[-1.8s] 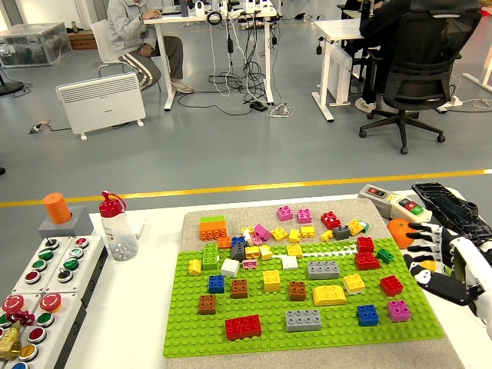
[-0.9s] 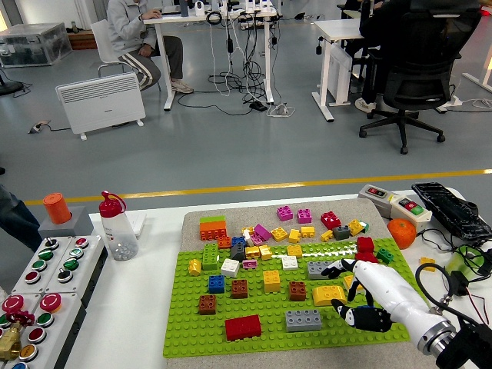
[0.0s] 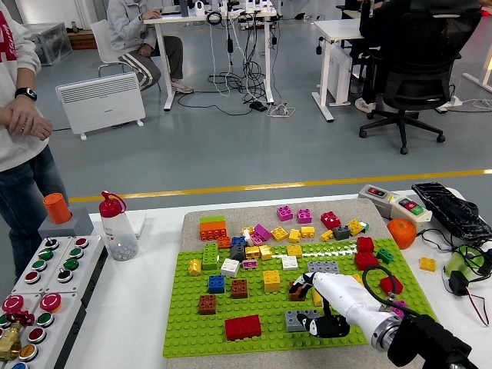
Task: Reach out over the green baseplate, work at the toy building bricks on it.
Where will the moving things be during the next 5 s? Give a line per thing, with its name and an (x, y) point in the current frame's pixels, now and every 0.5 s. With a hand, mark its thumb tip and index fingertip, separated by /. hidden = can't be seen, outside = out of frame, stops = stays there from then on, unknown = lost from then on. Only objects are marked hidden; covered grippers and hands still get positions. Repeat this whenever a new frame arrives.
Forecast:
gray 2x4 brick: (303, 321) (303, 321) (303, 321) (303, 321) (303, 321) (302, 319) (301, 321) (300, 328) (299, 334) (293, 336) (293, 339)
white and black robot hand: (298, 314)/(290, 292) (300, 321)/(294, 299) (304, 324)/(298, 301) (304, 327)/(297, 304) (307, 328)/(301, 306) (306, 328)/(300, 308) (305, 329)/(299, 311) (304, 335)/(299, 318) (303, 341)/(297, 324) (298, 343)/(292, 326) (298, 345)/(292, 328)
human hand, with bead bracelet on the left: (51, 123)/(48, 134) (115, 105)/(111, 115) (164, 68)/(161, 80) (214, 50)/(211, 62) (228, 54)/(222, 66) (215, 115)/(212, 125) (219, 144)/(216, 153) (227, 150)/(224, 158) stops
human hand, with smartwatch on the right: (7, 110)/(11, 131) (75, 101)/(87, 116) (125, 64)/(138, 78) (180, 42)/(188, 54) (189, 45)/(196, 56) (179, 100)/(182, 117) (183, 122)/(181, 143) (192, 124)/(185, 143) stops

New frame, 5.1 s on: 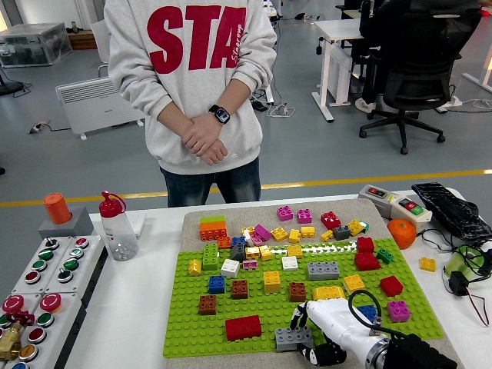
white and black robot hand: (298, 345)/(292, 328) (301, 346)/(294, 329) (301, 347)/(294, 331) (303, 350)/(294, 331) (303, 357)/(294, 330) (298, 349)/(287, 307) (291, 325)/(285, 282) (281, 305)/(276, 270) (273, 309)/(267, 277) (261, 324)/(251, 286) (286, 314)/(276, 276)
human hand, with bead bracelet on the left: (226, 150)/(221, 158) (225, 150)/(221, 158) (225, 150)/(221, 158) (226, 150)/(222, 158) (206, 142)/(202, 150) (170, 143)/(164, 150) (154, 150)/(148, 156) (150, 153)/(145, 159) stops
human hand, with smartwatch on the right: (191, 123)/(183, 143) (190, 123)/(182, 143) (190, 123)/(182, 143) (191, 123)/(183, 142) (169, 116)/(166, 131) (131, 121)/(128, 133) (115, 126)/(111, 137) (112, 127)/(108, 138) stops

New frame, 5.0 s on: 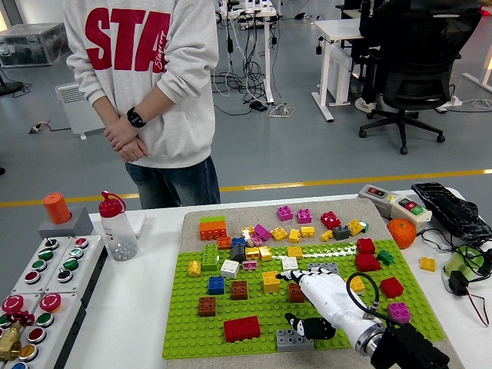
red 2x4 brick: (242, 329) (242, 329) (242, 329) (242, 329) (242, 329) (242, 329) (242, 329) (242, 330) (240, 331) (236, 325) (255, 304)
white and black robot hand: (286, 314)/(276, 276) (281, 308)/(272, 274) (267, 309)/(256, 278) (244, 328)/(228, 299) (238, 339)/(224, 309) (238, 340)/(226, 310) (240, 342)/(229, 315) (240, 343)/(230, 320) (235, 342)/(229, 319) (231, 335)/(225, 313) (250, 315)/(243, 291)
human hand, with bead bracelet on the left: (148, 153)/(142, 158) (148, 152)/(142, 157) (161, 162)/(154, 172) (192, 195)/(182, 216) (186, 203)/(178, 224) (196, 204)/(183, 227) (201, 219)/(191, 246) (203, 221)/(193, 252) stops
human hand, with smartwatch on the right: (110, 126)/(105, 136) (110, 133)/(110, 145) (173, 153)/(183, 166) (290, 185)/(314, 201) (279, 186)/(302, 200) (298, 190)/(325, 201) (330, 208)/(357, 226) (333, 217)/(362, 236) stops

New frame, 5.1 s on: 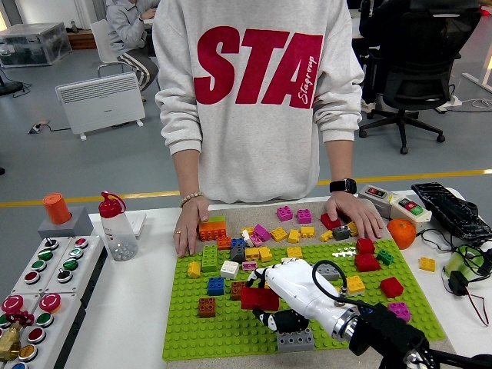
red 2x4 brick: (260, 299) (294, 315) (298, 332) (294, 331) (295, 334) (297, 334) (297, 333) (298, 333) (298, 330) (298, 326) (301, 326)
white and black robot hand: (254, 310)/(248, 286) (290, 327)/(278, 303) (294, 344)/(283, 321) (289, 341)/(279, 320) (291, 344)/(280, 322) (293, 344)/(283, 322) (293, 344)/(284, 321) (294, 344)/(288, 321) (295, 343)/(287, 319) (297, 339)/(284, 313) (300, 338)/(283, 307)

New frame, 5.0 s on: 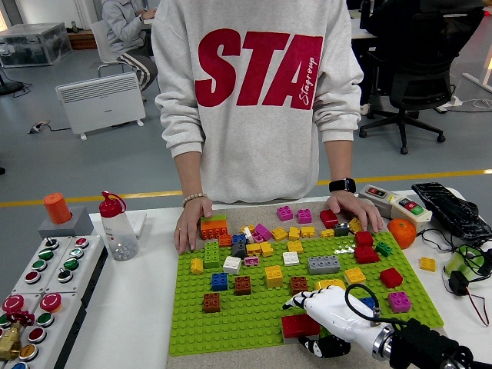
white and black robot hand: (300, 338)/(283, 307) (301, 344)/(281, 301) (304, 331)/(283, 281) (298, 333)/(288, 314) (298, 335)/(288, 327) (297, 341)/(287, 334) (297, 342)/(287, 336) (295, 345)/(286, 340) (294, 347)/(286, 342) (294, 351)/(285, 345) (293, 352)/(284, 347)
human hand, with bead bracelet on the left: (208, 217)/(193, 249) (208, 216)/(191, 249) (206, 216)/(188, 249) (204, 218)/(191, 250) (204, 220)/(191, 251) (204, 220)/(191, 251) (204, 220)/(191, 251) (204, 220)/(191, 252) (185, 153)/(174, 191) (101, 121)/(91, 121) outside
human hand, with smartwatch on the right: (336, 211)/(364, 229) (336, 208)/(370, 224) (341, 209)/(375, 224) (344, 211)/(373, 231) (344, 213)/(373, 233) (344, 214)/(373, 234) (344, 214)/(373, 234) (344, 214)/(372, 234) (347, 205)/(376, 222) (233, 172)/(251, 181) (100, 191)/(112, 194)

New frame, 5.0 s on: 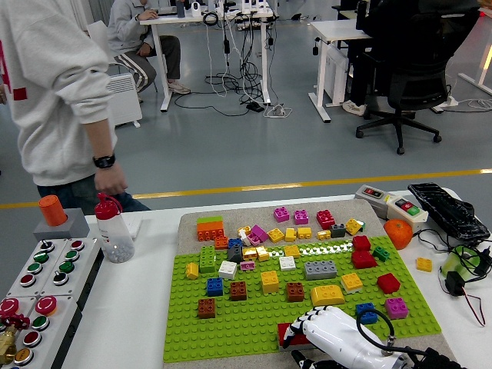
white and black robot hand: (293, 352)/(284, 347) (292, 346)/(284, 341) (291, 327)/(280, 318) (297, 287)/(283, 269) (335, 254)/(326, 238) (339, 278)/(332, 258) (312, 325)/(302, 298) (296, 347)/(284, 321) (292, 354)/(280, 332) (291, 358)/(280, 340) (292, 360)/(280, 344)

